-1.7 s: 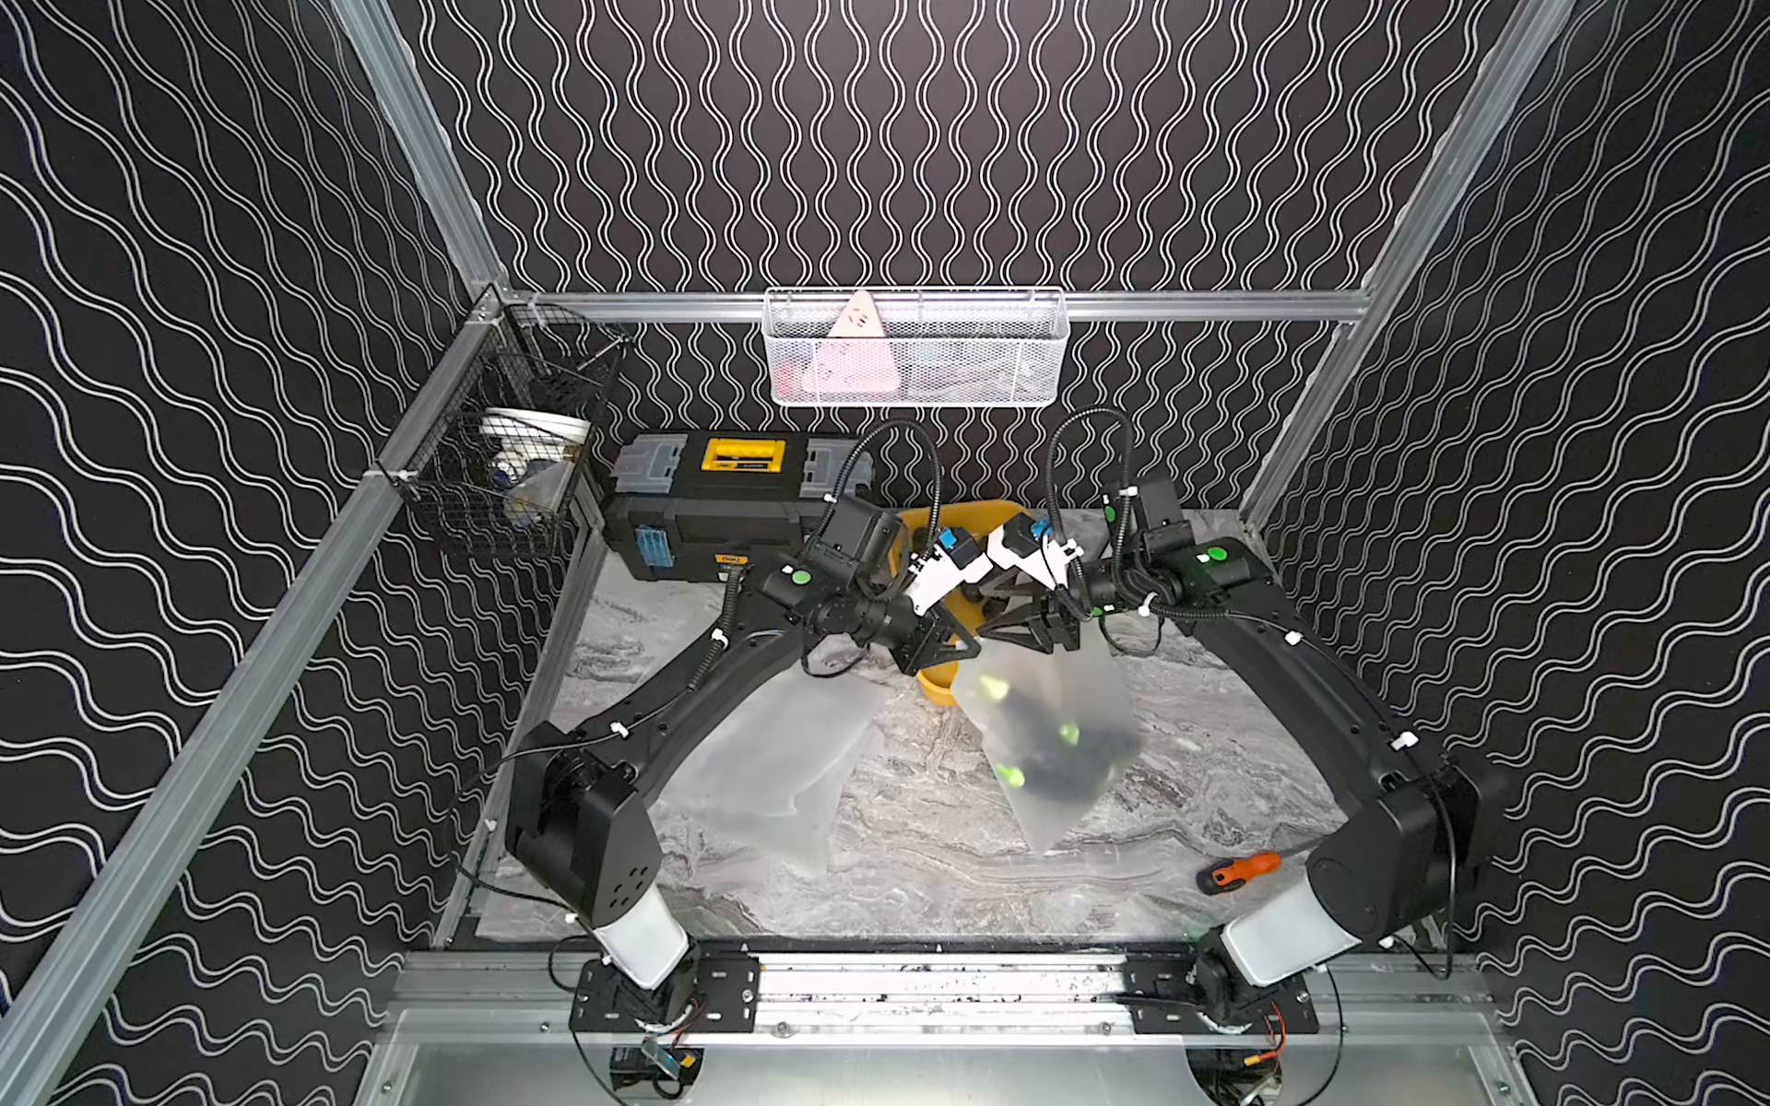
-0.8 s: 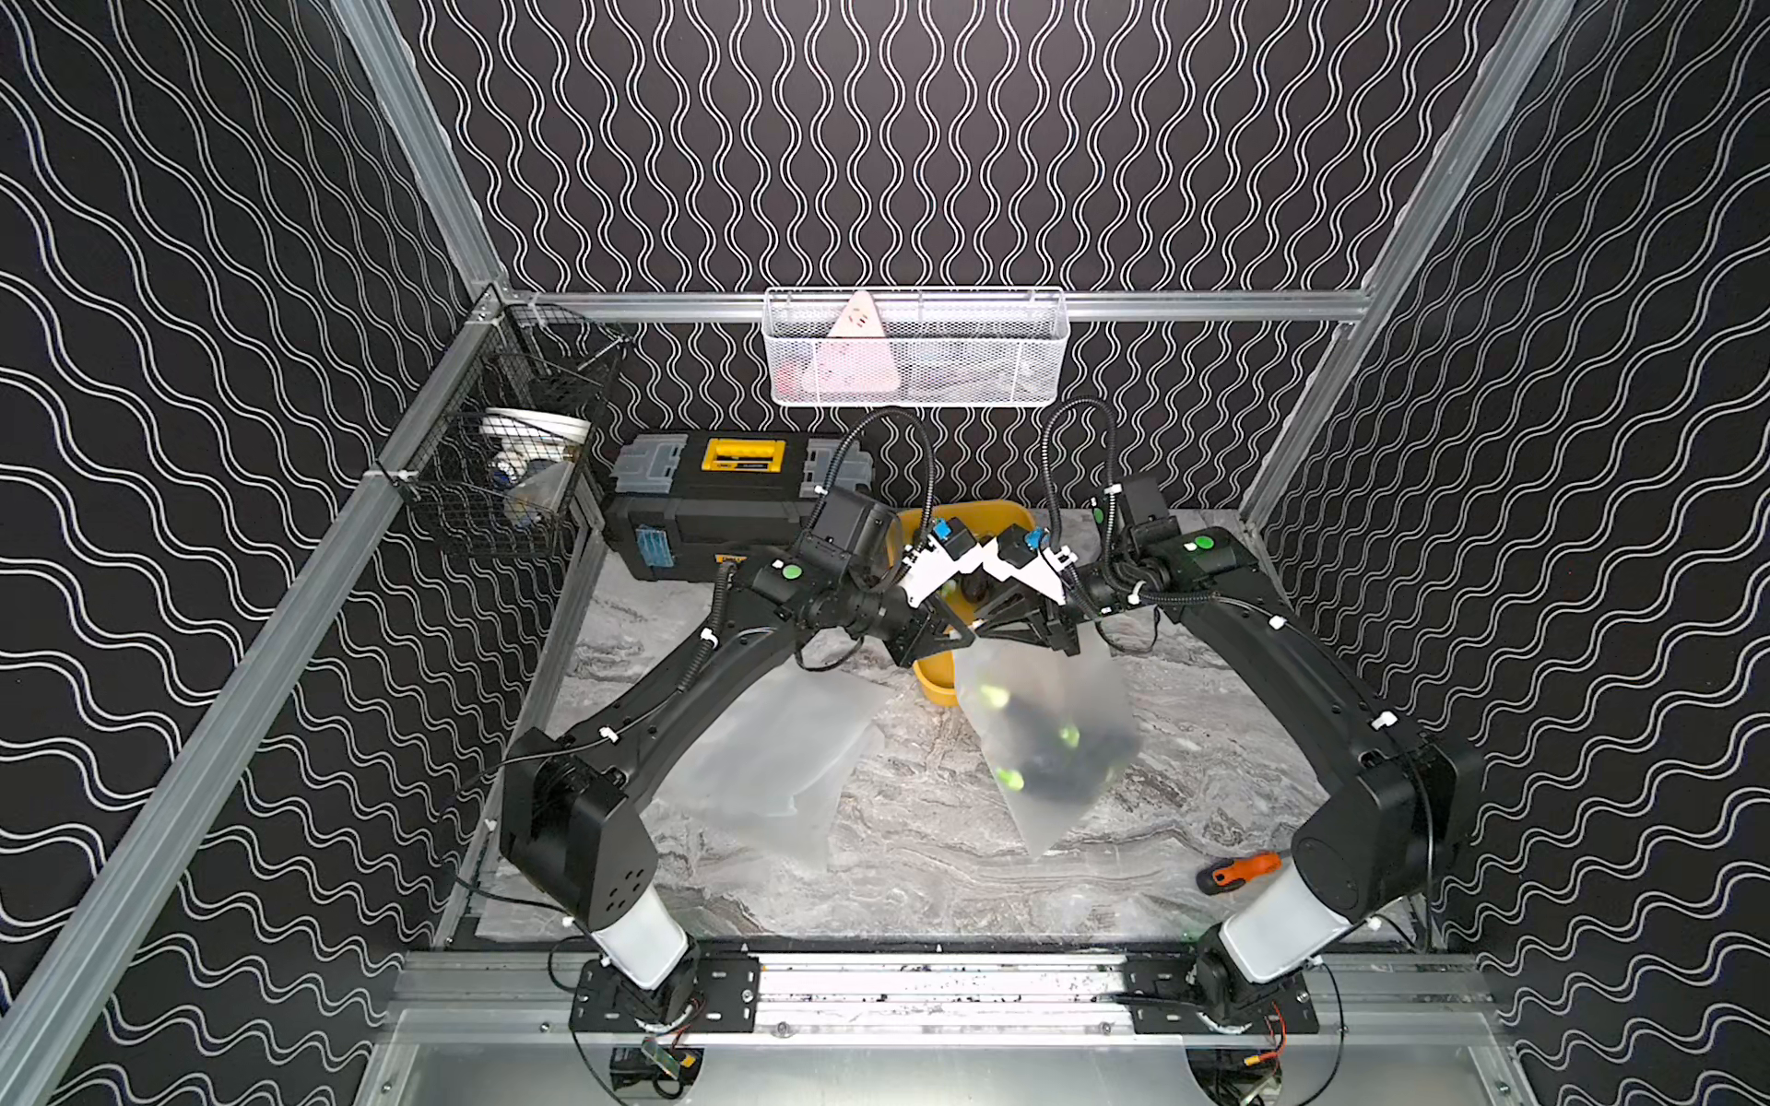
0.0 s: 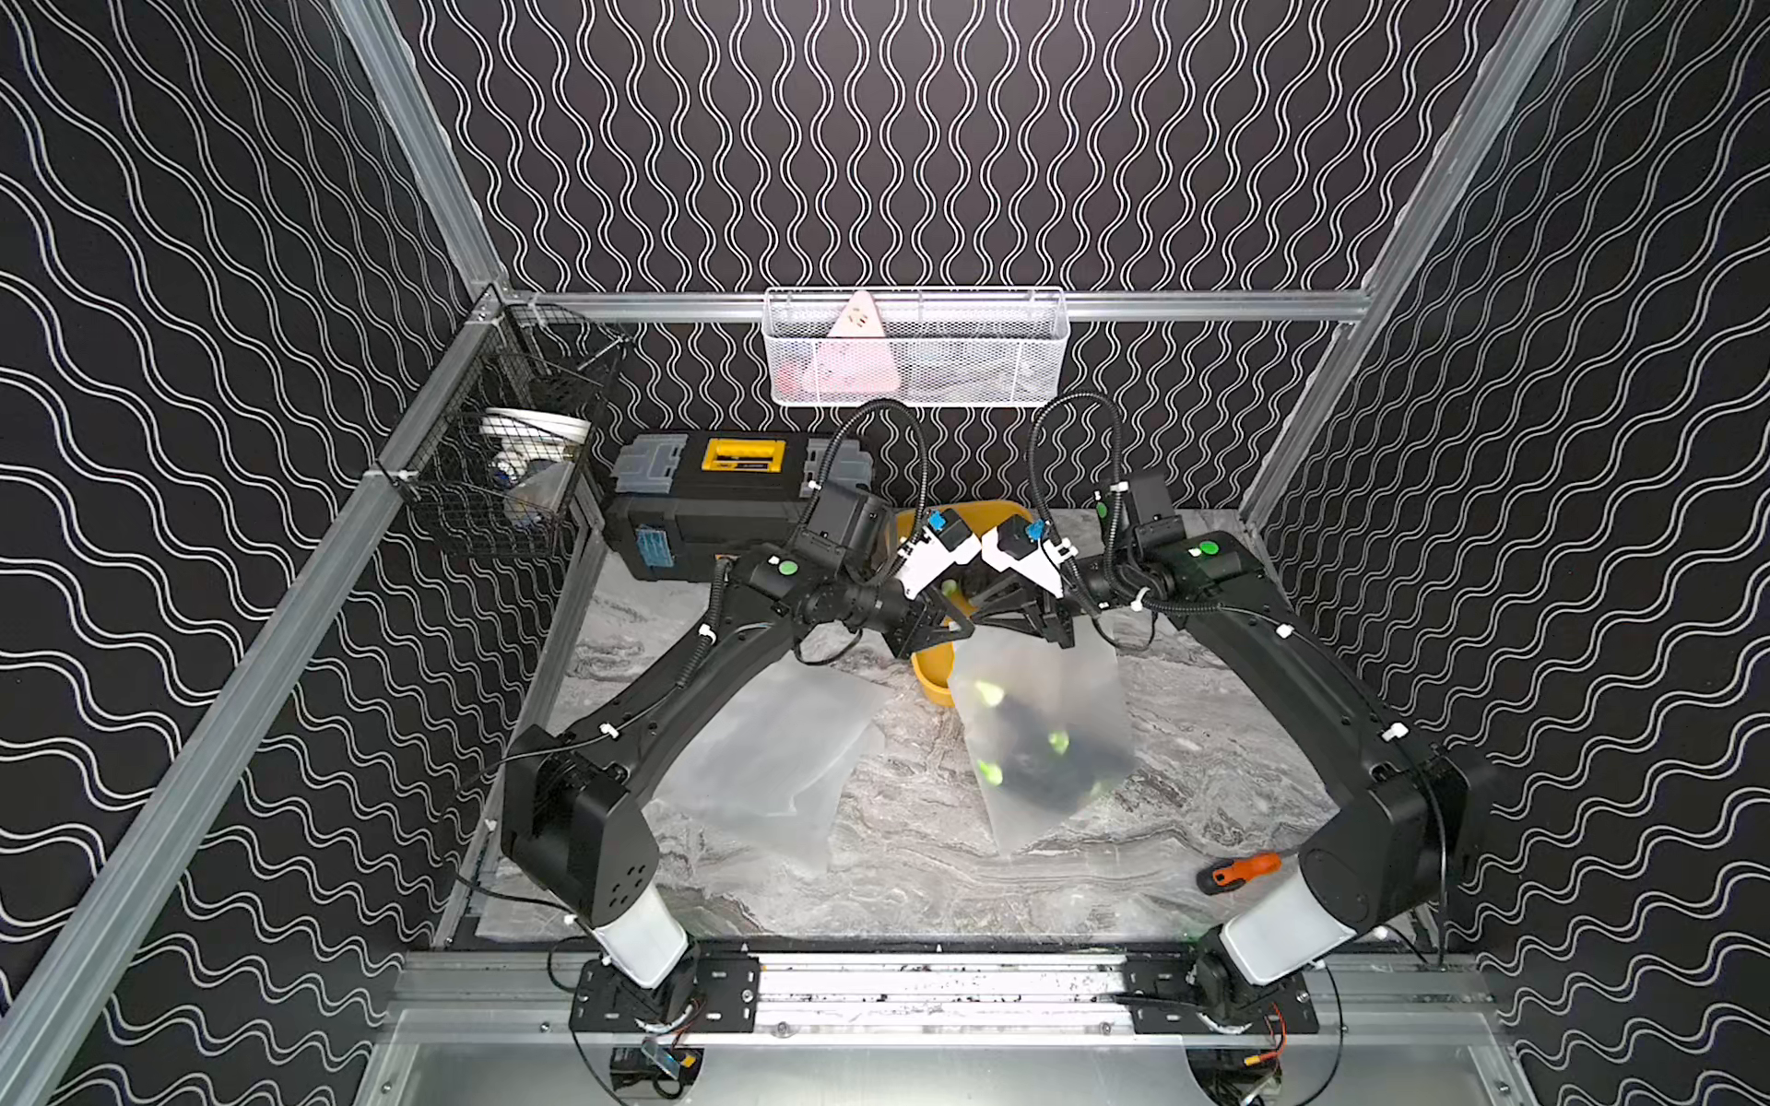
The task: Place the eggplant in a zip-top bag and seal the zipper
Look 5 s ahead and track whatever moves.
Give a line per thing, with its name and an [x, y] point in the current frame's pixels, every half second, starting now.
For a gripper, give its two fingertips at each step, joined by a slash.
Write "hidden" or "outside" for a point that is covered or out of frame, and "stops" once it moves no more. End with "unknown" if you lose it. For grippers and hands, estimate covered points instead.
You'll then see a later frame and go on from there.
zip-top bag filled with eggplants: [1040, 730] [1040, 730] [1035, 721] [1034, 710] [1037, 702] [1034, 697] [1034, 694] [1062, 675] [1146, 659] [1217, 650] [1214, 655]
robot's left gripper: [972, 629]/[973, 631] [968, 629]/[969, 630] [964, 618]/[966, 619] [961, 611]/[962, 613] [960, 611]/[961, 612] [957, 609]/[958, 610] [955, 608]/[956, 609] [942, 598]/[967, 619] stops
robot's right gripper: [972, 618]/[972, 604] [972, 619]/[972, 616] [997, 606]/[998, 603] [1060, 584]/[1060, 582] [1101, 572]/[1102, 571] [1112, 568]/[1113, 567] [1121, 567]/[1122, 565] [1146, 557]/[1148, 556] [1261, 530]/[1265, 529] [1328, 580]/[1344, 583] [1280, 574]/[1316, 584]

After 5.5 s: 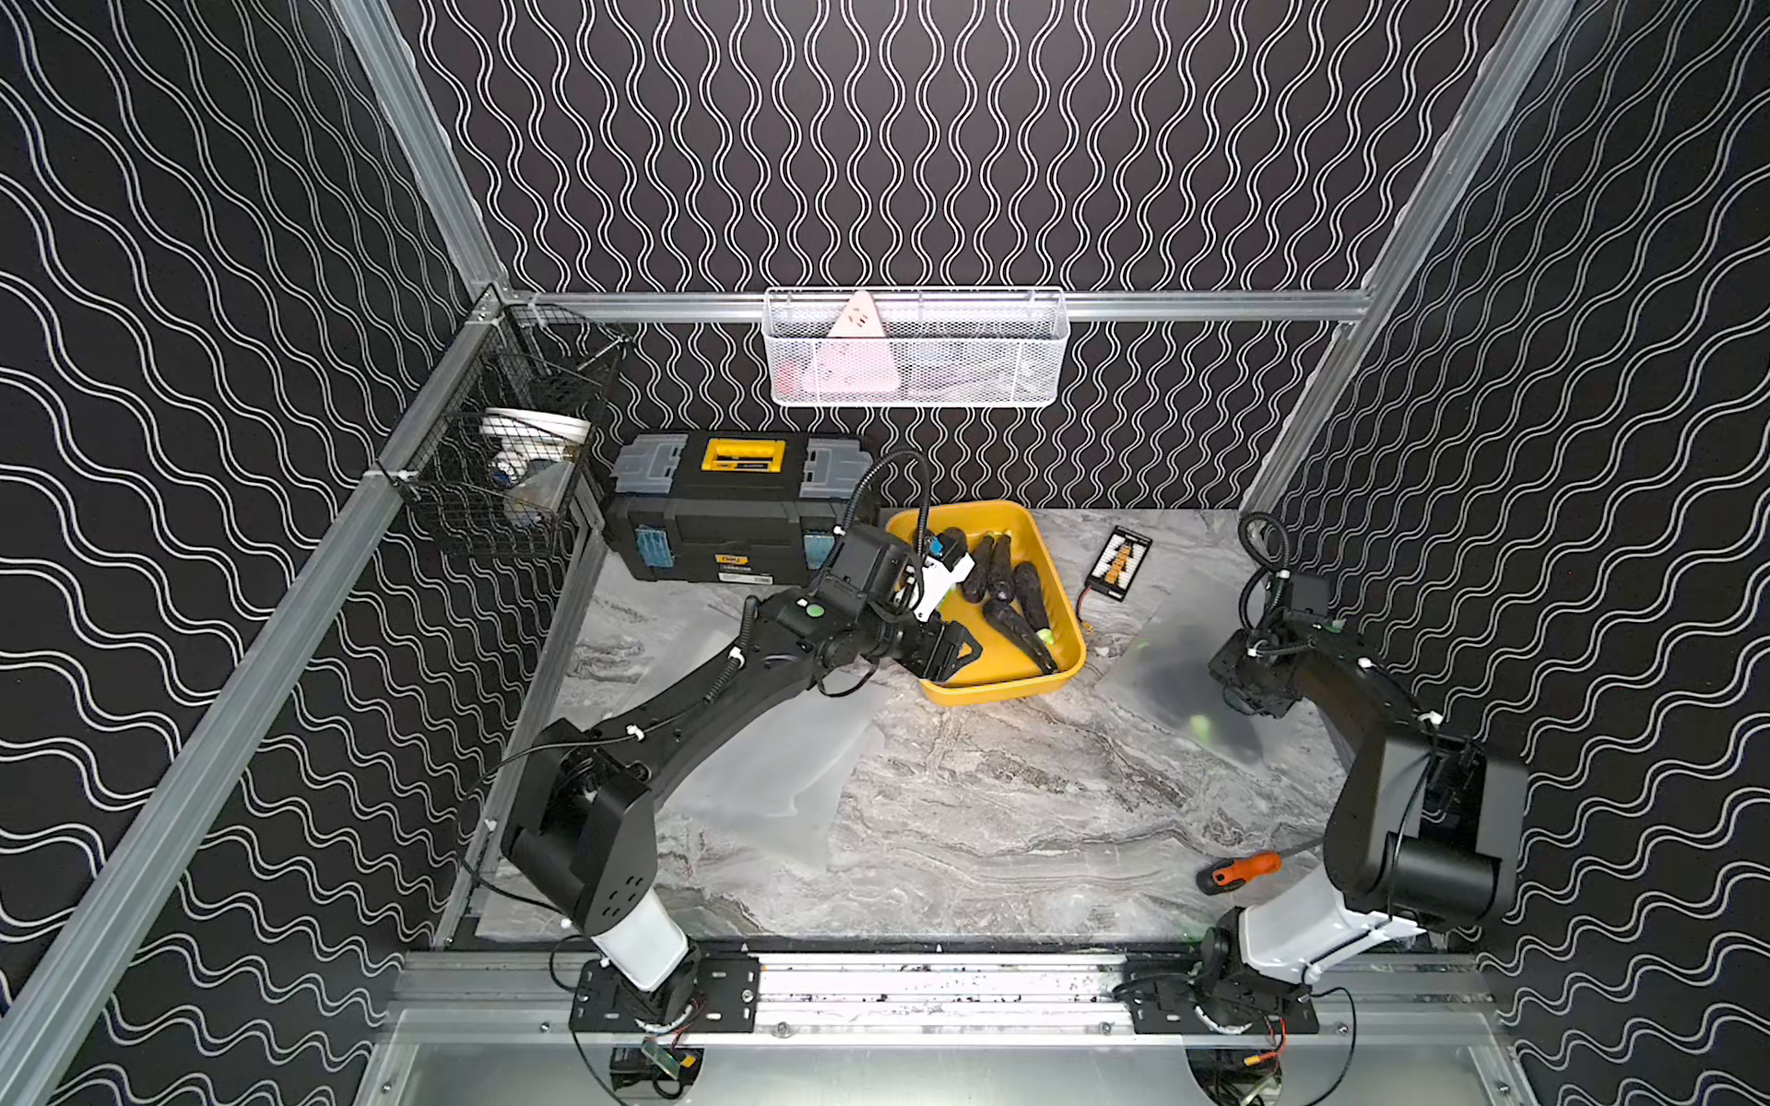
robot's left gripper: [948, 632]/[980, 653] [944, 623]/[977, 645] [940, 626]/[973, 646] [931, 622]/[967, 641] [845, 641]/[889, 646] [728, 687]/[772, 673] [703, 683]/[745, 664] [712, 672]/[752, 652] stops
robot's right gripper: [1224, 673]/[1247, 691] [1195, 670]/[1224, 687] [1157, 696]/[1184, 711] [1140, 642]/[1170, 657] [994, 631]/[1021, 634] [876, 679]/[900, 678] [866, 692]/[895, 691] [872, 696]/[900, 704] [858, 690]/[878, 698] [862, 696]/[885, 707] [856, 694]/[866, 699]

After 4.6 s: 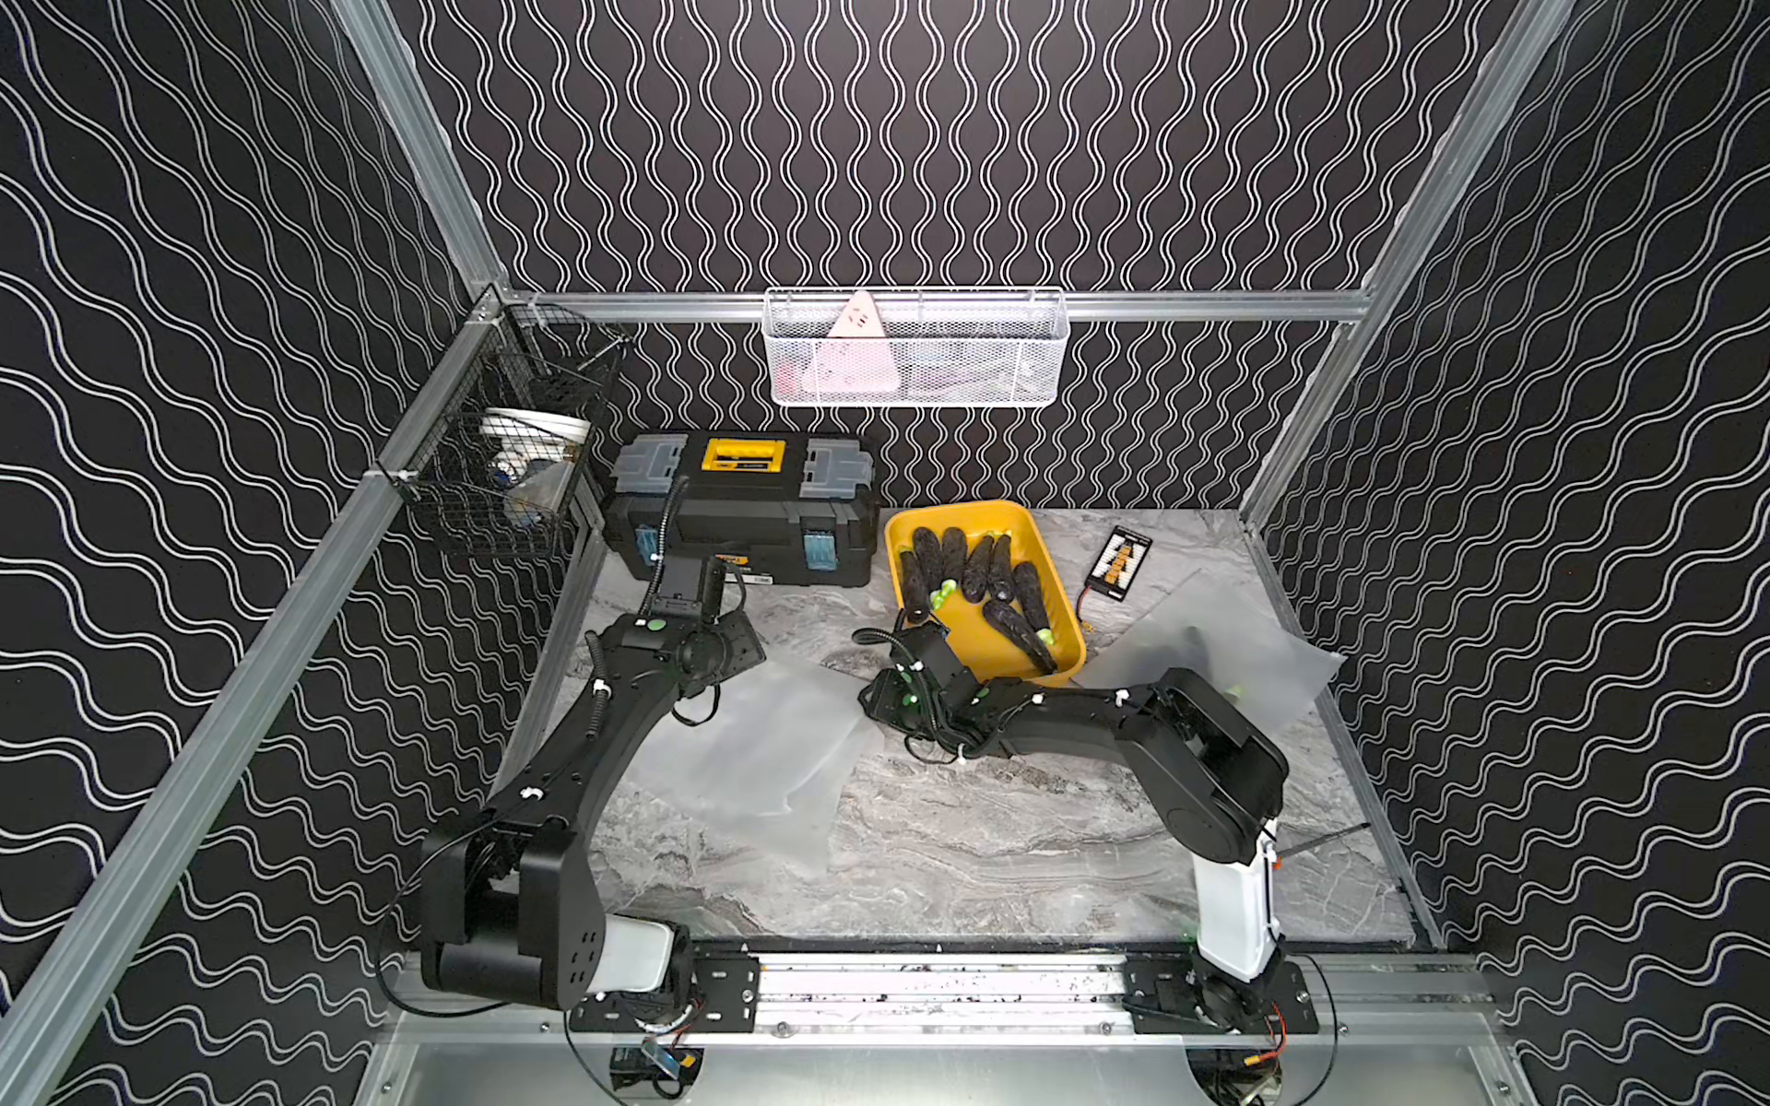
translucent zip-top bag: [761, 738] [761, 738] [777, 718] [895, 747] [975, 795] [987, 805] [992, 808] [997, 809] [991, 801] [981, 786] [962, 758]
robot's left gripper: [711, 666]/[752, 646] [710, 665]/[751, 644] [705, 659]/[746, 639] [726, 642]/[772, 630] [778, 673]/[823, 666] [773, 700]/[815, 689] [766, 693]/[809, 682] [788, 695]/[831, 688] [869, 724]/[899, 725] [876, 734]/[897, 735] [878, 680]/[880, 680]
robot's right gripper: [861, 696]/[884, 707] [858, 694]/[862, 696] [864, 659]/[865, 659] [1009, 712]/[1009, 712] [1093, 719]/[1119, 729] [912, 744]/[941, 746] [873, 753]/[891, 754] [891, 751]/[891, 751] [905, 729]/[905, 729] [908, 713]/[908, 713] [936, 682]/[937, 682]

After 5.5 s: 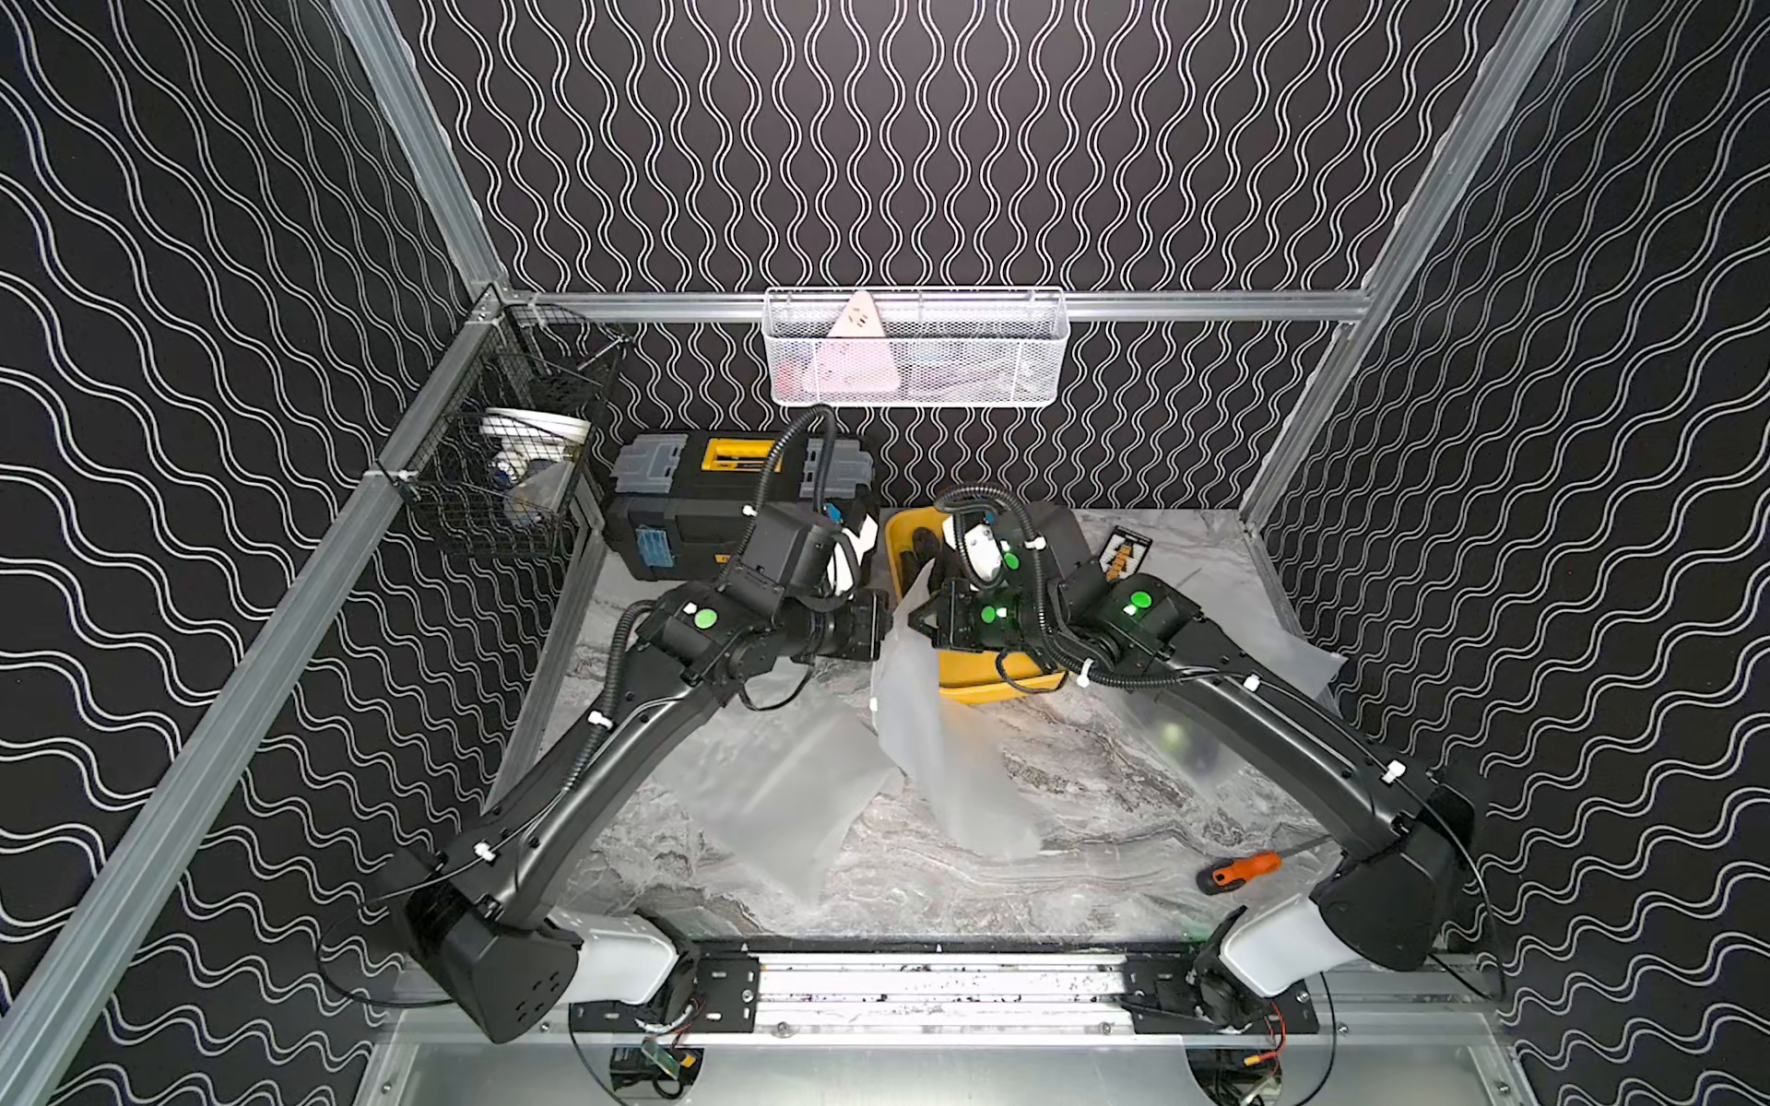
translucent zip-top bag: [940, 727] [910, 716] [880, 705] [824, 738] [768, 770] [769, 765] [778, 759] stops
dark eggplant with green stem: hidden hidden hidden hidden hidden [1018, 633] [1018, 633] [1015, 635] [972, 641] [918, 647] [922, 699]
robot's left gripper: [889, 623]/[891, 623] [864, 615]/[877, 617] [857, 620]/[860, 621] [743, 550]/[745, 550] [811, 662]/[812, 662] [848, 683]/[850, 683] [862, 695]/[864, 695] [856, 699]/[858, 699] [854, 701]/[856, 701] [858, 698]/[860, 698] [869, 699]/[871, 699]
robot's right gripper: [910, 621]/[911, 621] [892, 602]/[892, 602] [863, 598]/[864, 598] [798, 579]/[799, 579] [850, 647]/[856, 649] [925, 608]/[949, 616] [1005, 619]/[1039, 616] [999, 632]/[1028, 625] [1002, 633]/[1017, 630] [914, 645]/[927, 642] [897, 709]/[908, 710]

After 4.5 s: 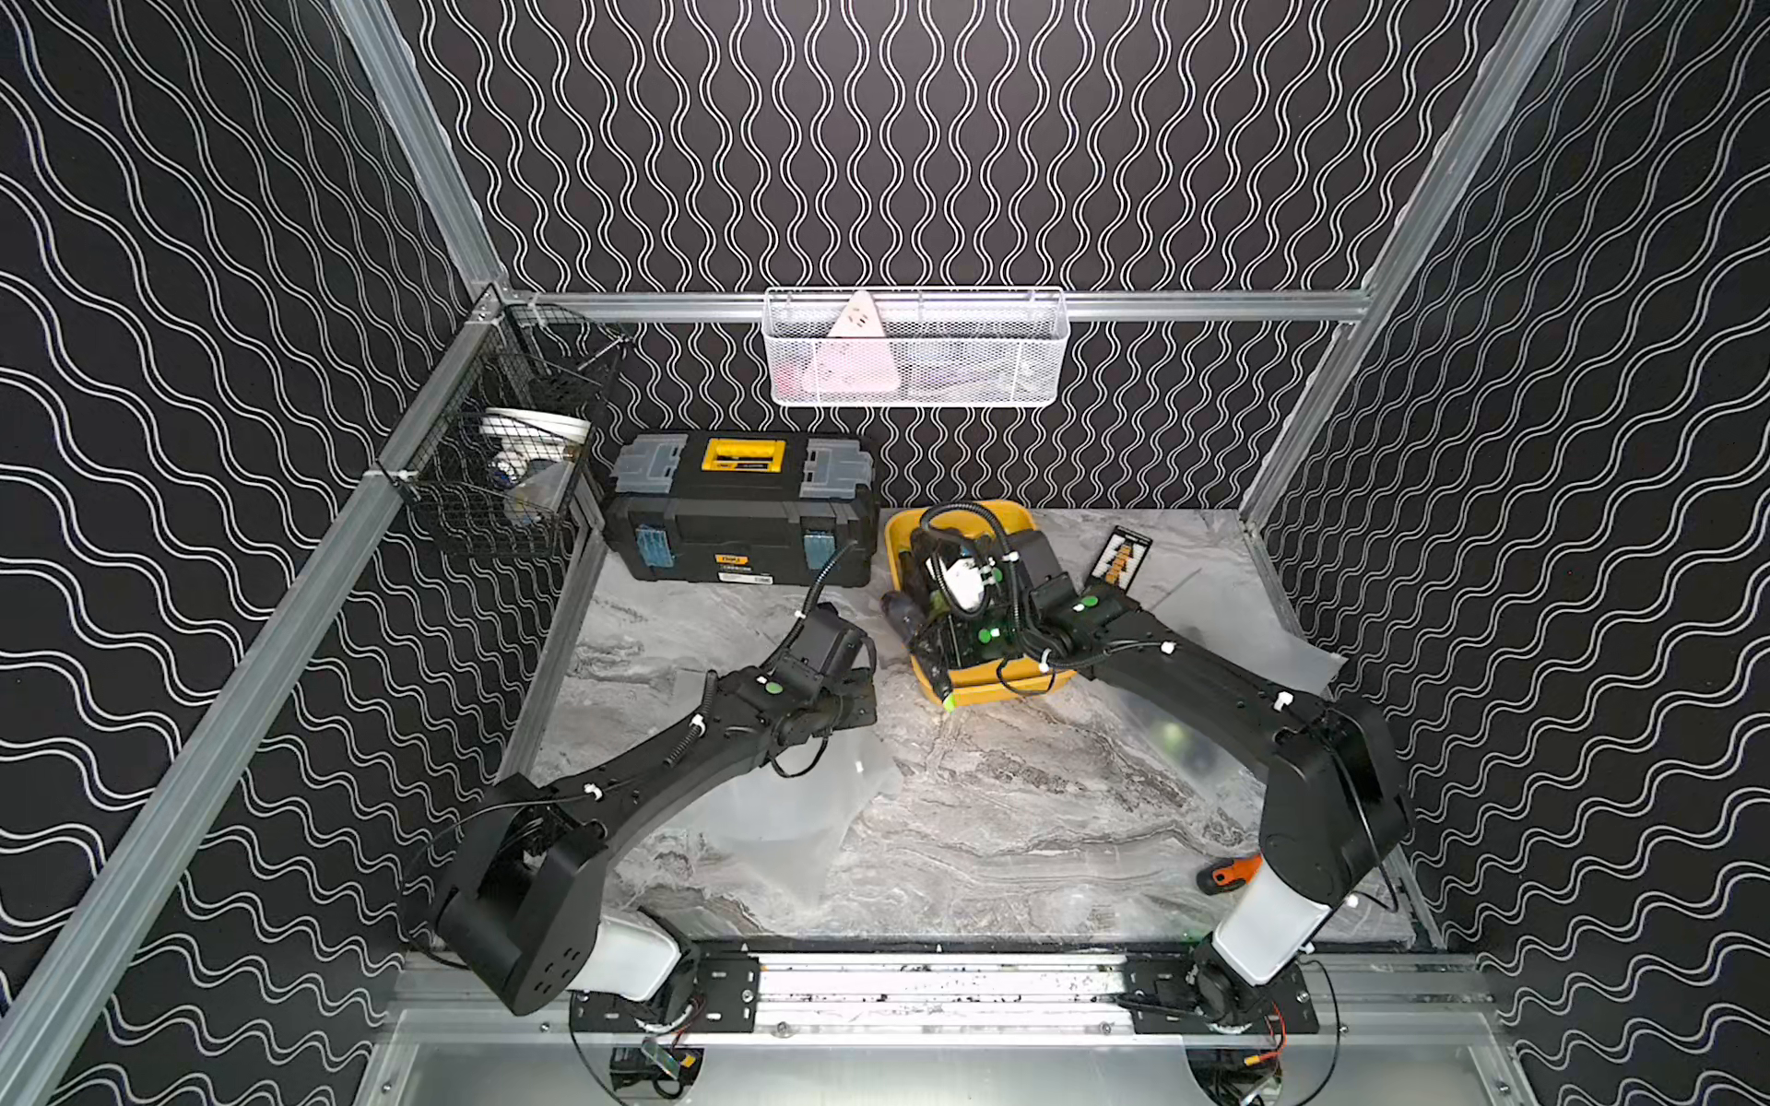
dark eggplant with green stem: [918, 647] [922, 699] [926, 729] [905, 722] [879, 712] [852, 702] [827, 718] [802, 733] hidden hidden hidden
robot's left gripper: [858, 698]/[860, 698] [869, 699]/[871, 699] [889, 717]/[891, 717] [890, 713]/[892, 713] [857, 699]/[859, 699] [859, 698]/[861, 698] [851, 690]/[853, 689] stops
robot's right gripper: [913, 646]/[926, 643] [897, 709]/[908, 710] [912, 732]/[925, 732] [892, 717]/[914, 718] [898, 698]/[913, 701] [876, 723]/[884, 724] [858, 702]/[866, 704] [854, 685]/[869, 688] [1017, 607]/[1044, 613] [1033, 622]/[1062, 623] [1036, 618]/[1048, 618]

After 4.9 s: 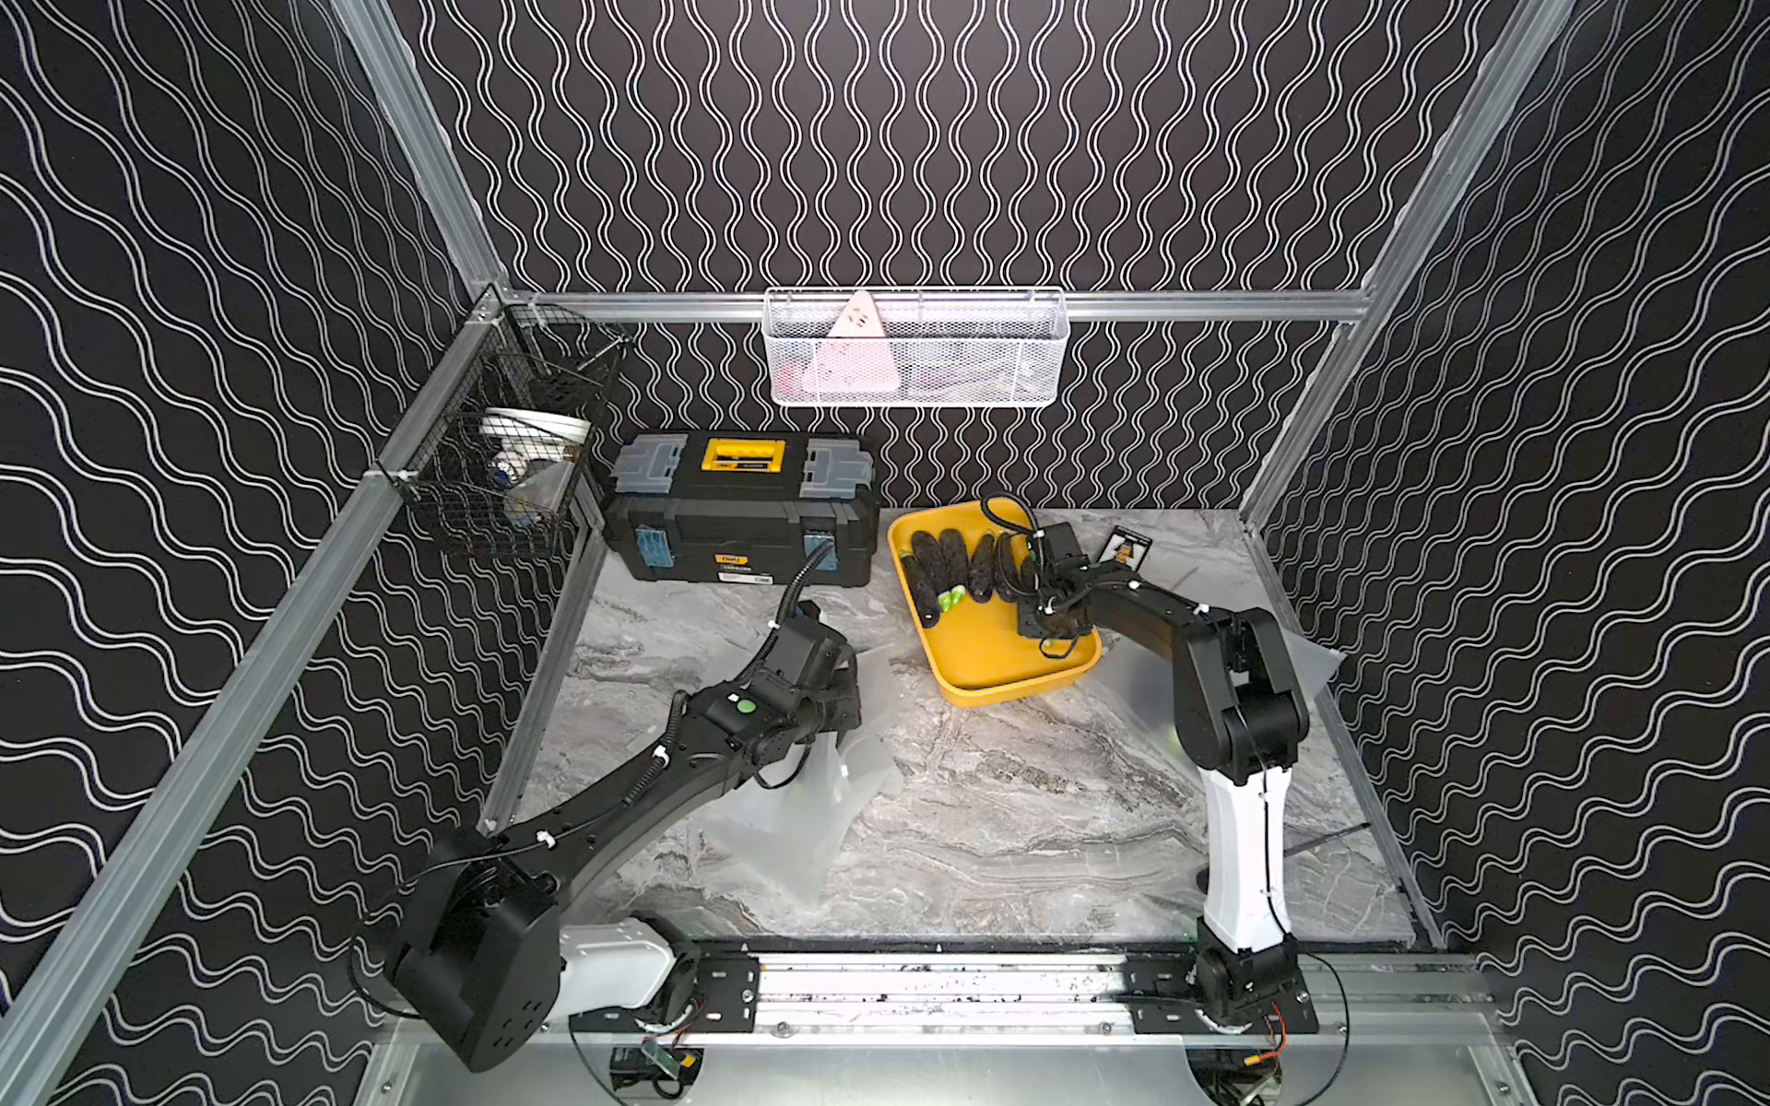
dark eggplant with pale green stem: [1032, 594] [974, 636] [916, 677] [896, 707] [878, 708] [860, 704] stops
robot's right gripper: [1032, 623]/[1047, 623] [1031, 587]/[1043, 588] [918, 701]/[927, 702] [898, 750]/[906, 753] [876, 730]/[891, 741] [874, 713]/[886, 723] [848, 740]/[861, 747] [919, 652]/[940, 661] [1009, 608]/[1039, 614] [1010, 584]/[1041, 588] [1001, 572]/[1029, 577]

